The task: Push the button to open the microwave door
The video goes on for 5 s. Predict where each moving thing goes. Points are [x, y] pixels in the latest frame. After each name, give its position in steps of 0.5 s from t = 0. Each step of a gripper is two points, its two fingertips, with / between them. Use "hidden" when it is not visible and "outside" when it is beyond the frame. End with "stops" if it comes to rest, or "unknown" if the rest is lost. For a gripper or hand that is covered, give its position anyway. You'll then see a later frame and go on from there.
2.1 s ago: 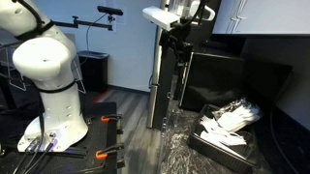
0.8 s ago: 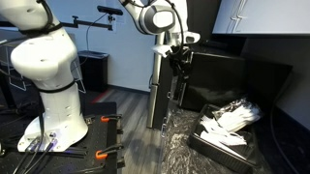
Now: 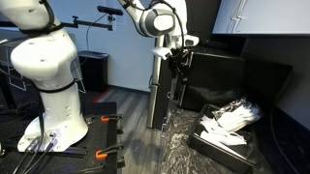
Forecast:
gripper: [184, 84]/[175, 78] [173, 84]/[165, 79] [167, 86]/[163, 84] [172, 81]/[172, 81] [178, 81]/[178, 81] [181, 83]/[181, 83] stops

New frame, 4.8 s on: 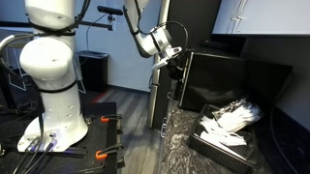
gripper: [182, 84]/[182, 84] [182, 84]/[181, 84] [182, 84]/[181, 84] [181, 84]/[181, 84] [182, 84]/[182, 84] [182, 84]/[182, 84] [181, 84]/[181, 84] [182, 84]/[181, 85] [181, 85]/[181, 85] [178, 85]/[178, 85] [174, 82]/[174, 82]

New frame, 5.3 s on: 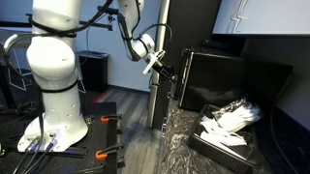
gripper: [175, 82]/[175, 82] [176, 83]/[176, 83] [176, 84]/[176, 84] [177, 83]/[177, 83] [180, 84]/[180, 84] [182, 84]/[181, 84] stops

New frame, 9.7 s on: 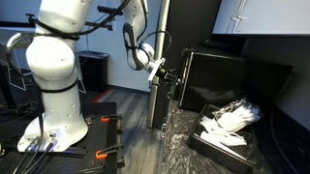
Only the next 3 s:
gripper: [182, 84]/[182, 84] [182, 84]/[182, 84] [182, 84]/[182, 84] [182, 84]/[182, 84] [173, 92]/[173, 92] [153, 91]/[153, 91] [141, 87]/[141, 87]

